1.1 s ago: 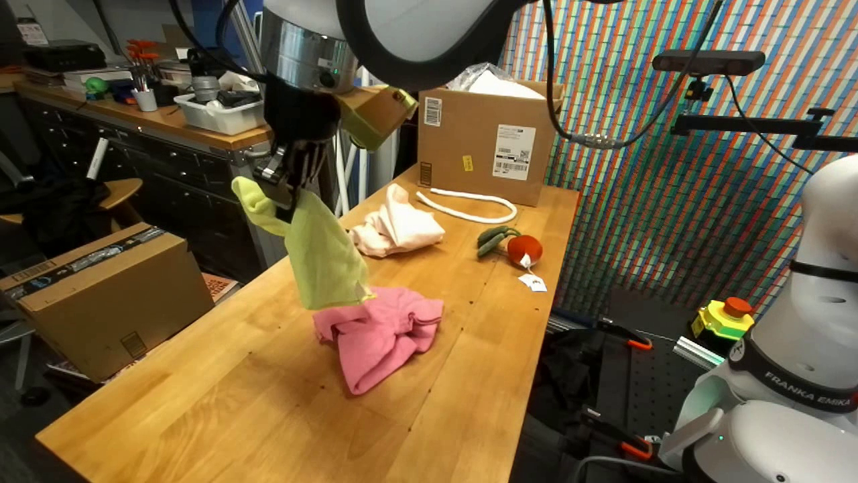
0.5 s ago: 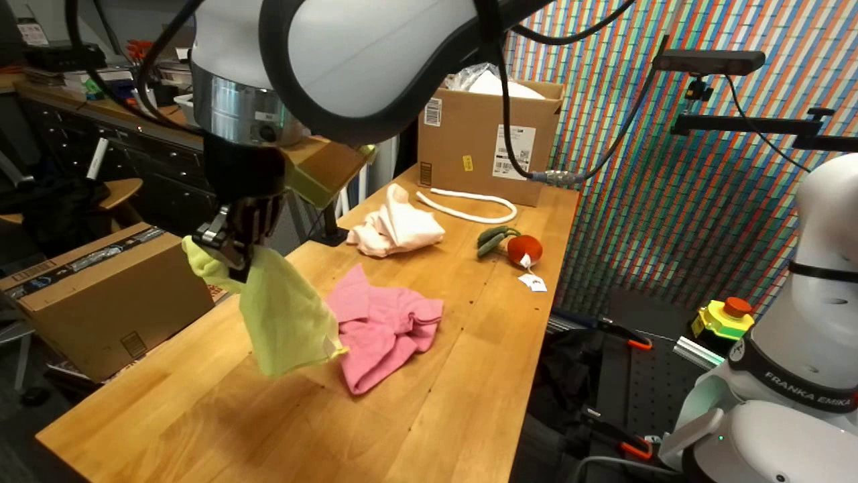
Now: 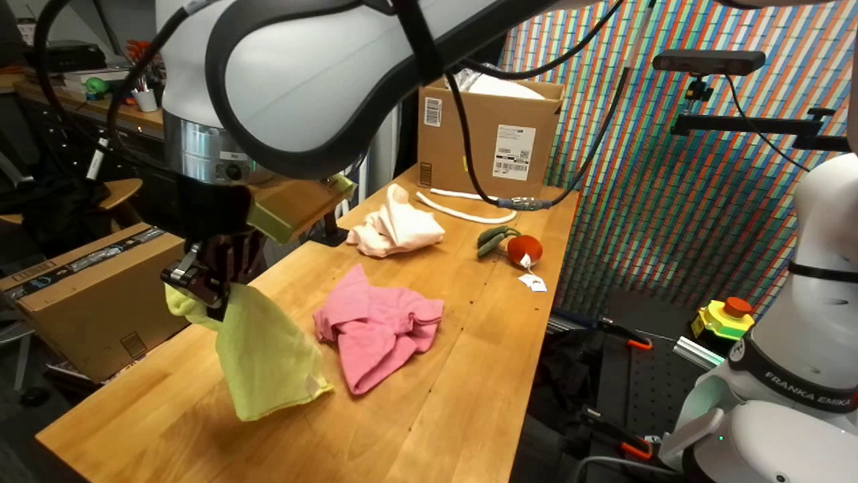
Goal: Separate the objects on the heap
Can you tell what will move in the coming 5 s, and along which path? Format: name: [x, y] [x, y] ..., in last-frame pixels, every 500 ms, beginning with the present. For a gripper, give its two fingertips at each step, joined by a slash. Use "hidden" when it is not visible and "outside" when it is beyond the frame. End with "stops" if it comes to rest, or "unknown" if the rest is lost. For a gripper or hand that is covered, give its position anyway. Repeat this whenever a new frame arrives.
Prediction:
yellow cloth: [257, 353] [239, 367] [216, 378] [195, 384] [202, 396] [210, 404] stops
gripper: [225, 308]/[219, 312] [205, 319]/[199, 323] [183, 326]/[175, 330] [156, 327]/[147, 329] [184, 346]/[153, 357] [223, 341]/[163, 376] [290, 259]/[246, 298] [389, 157]/[355, 190] [477, 129]/[447, 157] [495, 134]/[466, 152] [519, 152]/[495, 168]

